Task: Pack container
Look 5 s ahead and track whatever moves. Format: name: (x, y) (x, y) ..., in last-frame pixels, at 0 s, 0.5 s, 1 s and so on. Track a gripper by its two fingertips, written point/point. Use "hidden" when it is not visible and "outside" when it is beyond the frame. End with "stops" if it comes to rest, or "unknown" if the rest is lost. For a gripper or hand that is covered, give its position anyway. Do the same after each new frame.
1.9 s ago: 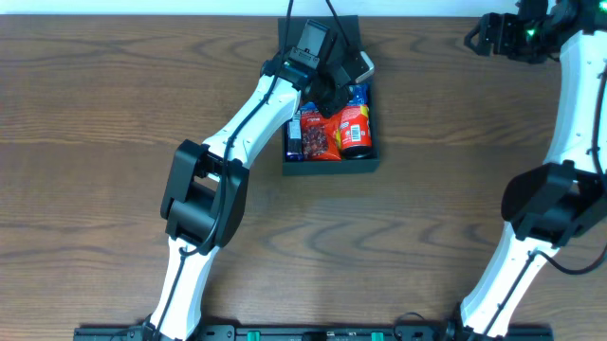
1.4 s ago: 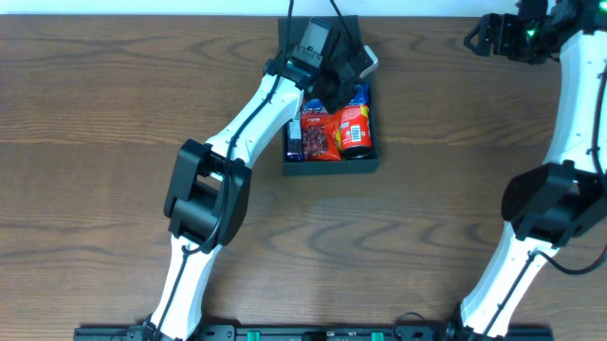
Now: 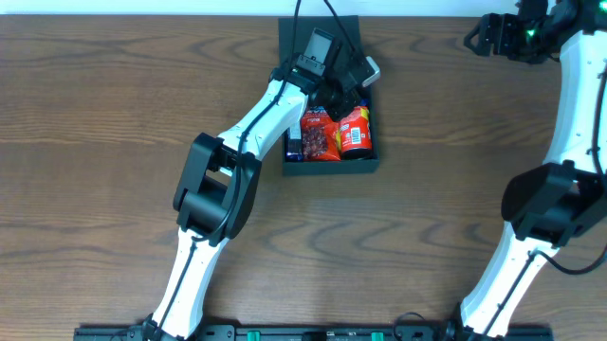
robot's left gripper: (360, 100)/(360, 100) (357, 96)/(358, 96) (321, 88)/(322, 89) (304, 95)/(305, 96) (305, 107)/(305, 107) (293, 78)/(293, 79) (233, 127)/(234, 127) (236, 135)/(247, 139) (230, 135)/(261, 145) (233, 135)/(268, 147) (240, 141)/(255, 144)

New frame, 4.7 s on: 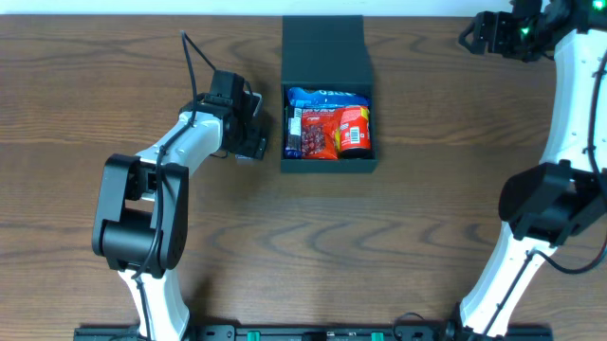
blue Eclipse mint tin: (247, 143) (246, 142) (245, 113) (288, 122) (331, 131) (343, 134) stops
robot's left gripper: (233, 137)/(264, 146) (241, 141)/(255, 144) (242, 109)/(256, 113) (294, 92)/(310, 95) (335, 128)/(350, 131) (333, 130)/(362, 135) (287, 82)/(331, 87) (240, 77)/(241, 77) (270, 86)/(271, 86) (274, 76)/(275, 75) (280, 68)/(280, 68)
robot's right gripper: (461, 39)/(496, 45) (461, 39)/(497, 45) (461, 38)/(497, 44) (463, 36)/(499, 41) (465, 32)/(504, 38) (465, 29)/(506, 34) (477, 37)/(481, 37) (410, 88)/(410, 88) (387, 95)/(387, 95) (371, 79)/(371, 79) (356, 68)/(356, 68)

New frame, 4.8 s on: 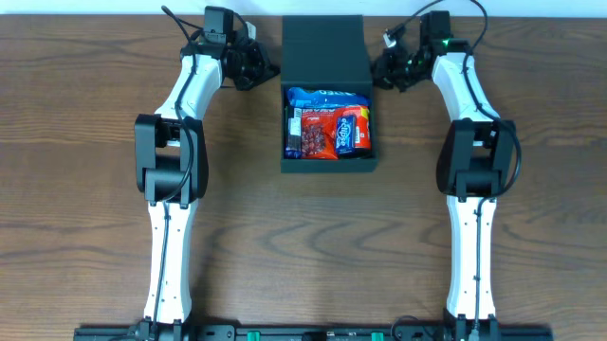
dark green hinged box: (327, 95) (322, 92) (322, 87) (323, 82) (326, 80) (328, 82) (329, 134) stops
robot's left gripper: (279, 69)/(279, 69) (280, 68)/(280, 68) (277, 54)/(278, 54) (279, 38)/(280, 37) (286, 22)/(286, 21) (283, 29)/(283, 29) (297, 54)/(298, 54) (305, 98)/(306, 99) (320, 117)/(320, 118) (317, 128)/(318, 128) (317, 139)/(317, 139)
robot's right gripper: (359, 76)/(359, 76) (353, 63)/(353, 63) (356, 61)/(356, 61) (360, 51)/(360, 51) (368, 21)/(368, 21) (373, 41)/(373, 41) (382, 50)/(382, 50) (419, 66)/(419, 66) (425, 94)/(425, 94) (379, 182)/(379, 182) (363, 181)/(363, 181)

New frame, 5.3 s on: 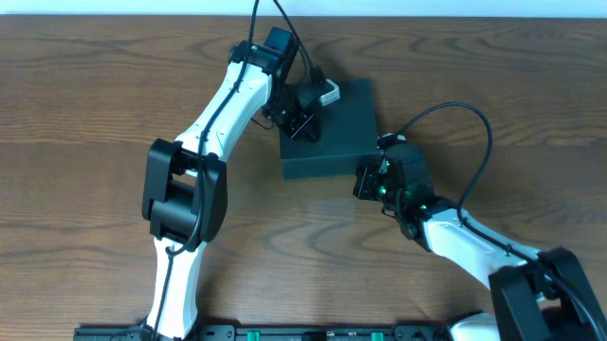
robot's left gripper: (317, 139)/(317, 139) (317, 139)/(317, 139) (316, 139)/(317, 139) (309, 96)/(309, 97) (271, 136)/(272, 137) (242, 202)/(256, 215) (221, 214)/(263, 244) (203, 193)/(250, 221) (156, 203)/(206, 208) (161, 218)/(207, 219) (162, 221)/(208, 220)
robot's right gripper: (359, 173)/(359, 173) (362, 166)/(362, 166) (397, 158)/(397, 158) (397, 151)/(397, 151) (386, 184)/(386, 184) (382, 204)/(405, 190) (374, 210)/(413, 186) stops

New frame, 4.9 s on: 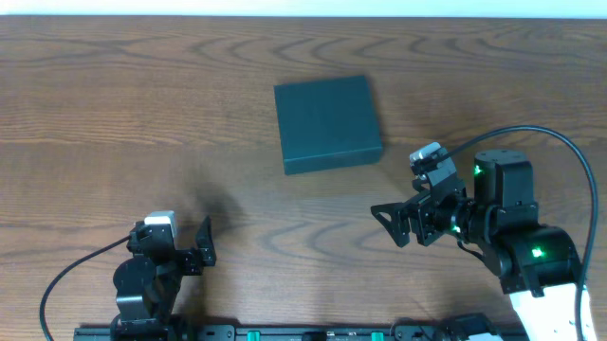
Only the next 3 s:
robot's right gripper: (374, 210)/(413, 186) (374, 210)/(413, 186) (382, 212)/(424, 185) (387, 237)/(430, 216) stops

